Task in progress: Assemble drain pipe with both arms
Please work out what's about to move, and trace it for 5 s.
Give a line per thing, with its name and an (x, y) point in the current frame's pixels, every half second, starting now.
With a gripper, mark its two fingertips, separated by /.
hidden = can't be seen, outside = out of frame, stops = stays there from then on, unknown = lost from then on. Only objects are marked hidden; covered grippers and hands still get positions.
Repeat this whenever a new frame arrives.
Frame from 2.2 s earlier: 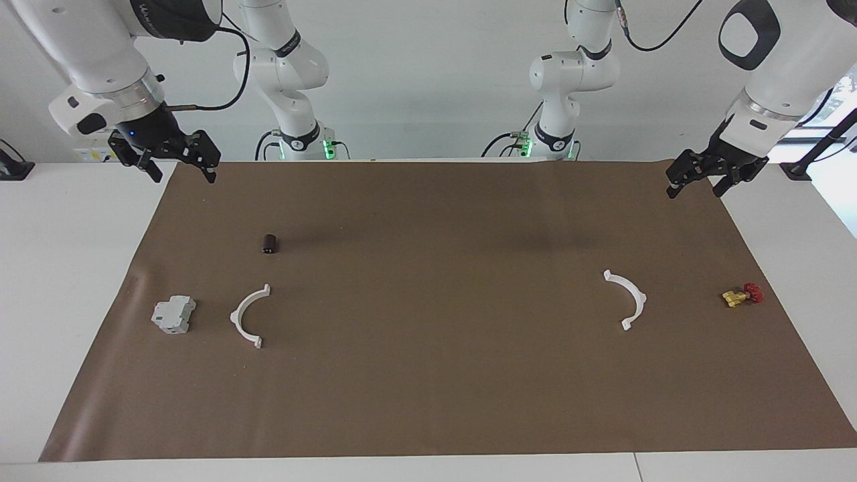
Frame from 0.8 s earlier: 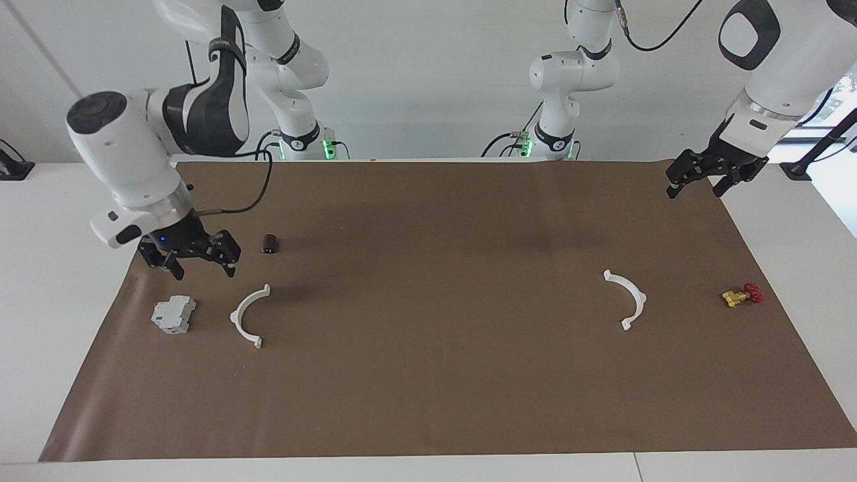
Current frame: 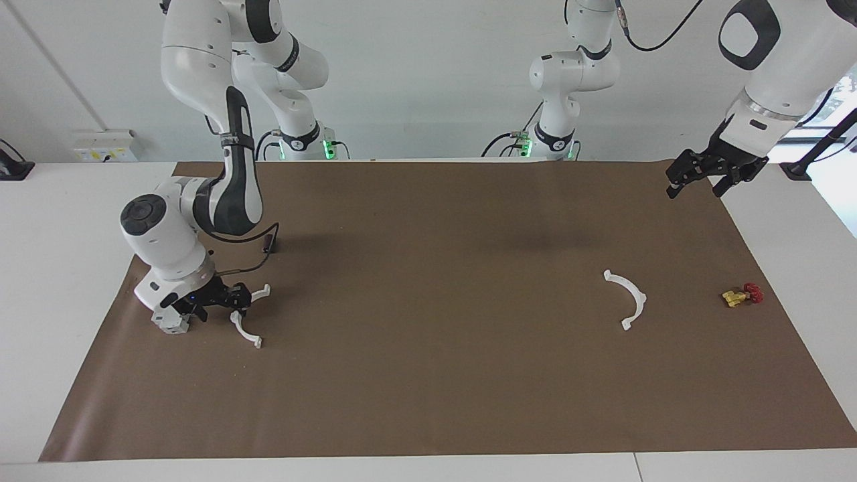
white half-ring pipe clamp: (249, 316) (249, 316) (249, 316) (249, 315) (262, 310) (335, 295) (429, 284) (456, 292) (451, 299) stops
white half-ring pipe clamp: (627, 299) (627, 299) (627, 299) (627, 299) (627, 299) (628, 300) (633, 297) (639, 286) (630, 280) (607, 280) (568, 283)
robot's left gripper: (674, 195)/(717, 193) (673, 195)/(716, 193) (671, 209)/(714, 208) (643, 262)/(681, 259) (631, 297)/(664, 293) (642, 304)/(650, 303) (644, 303)/(652, 302) (654, 287)/(662, 286) (651, 281)/(659, 281) (620, 284)/(628, 284) (583, 286)/(591, 285)
robot's right gripper: (206, 319)/(242, 314) (218, 320)/(246, 317) (222, 321)/(247, 317) (229, 320)/(245, 317) (235, 319)/(244, 318) (318, 303)/(327, 302) (435, 284)/(443, 284) (433, 298)/(442, 297) (432, 302)/(440, 301) (436, 304)/(444, 303) (426, 304)/(458, 302)

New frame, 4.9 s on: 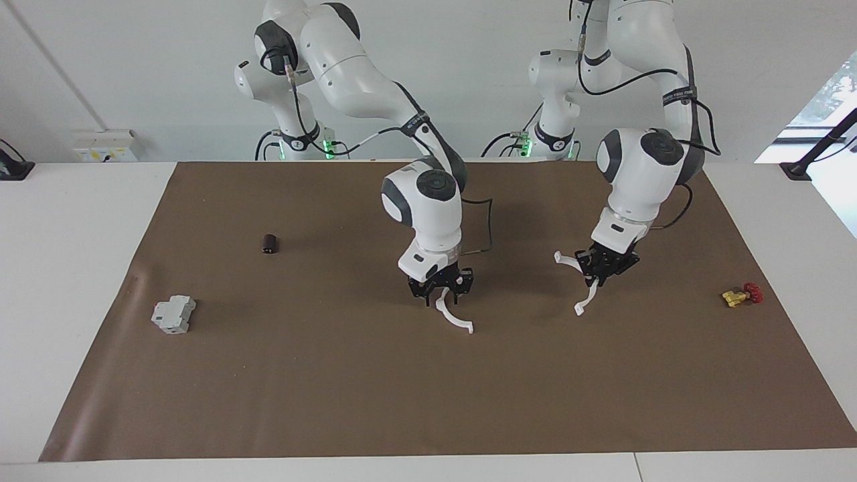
white half-ring pipe clamp: (577, 281) (531, 292) (491, 305) (483, 303) stops
robot's left gripper: (590, 285)/(598, 285) (543, 295)/(552, 294) (502, 309)/(510, 308) (492, 308)/(500, 307) (486, 305)/(494, 304) (481, 305)/(503, 304) (500, 303)/(537, 299) (586, 288)/(627, 283) (642, 261)/(682, 256) (673, 223)/(715, 219) (673, 204)/(715, 201)
robot's right gripper: (429, 304)/(454, 303) (369, 298)/(411, 298) (243, 238)/(292, 242) (186, 195)/(235, 198) (191, 187)/(239, 190) (191, 192)/(239, 193) (191, 193)/(238, 194) (176, 192)/(224, 192) stops

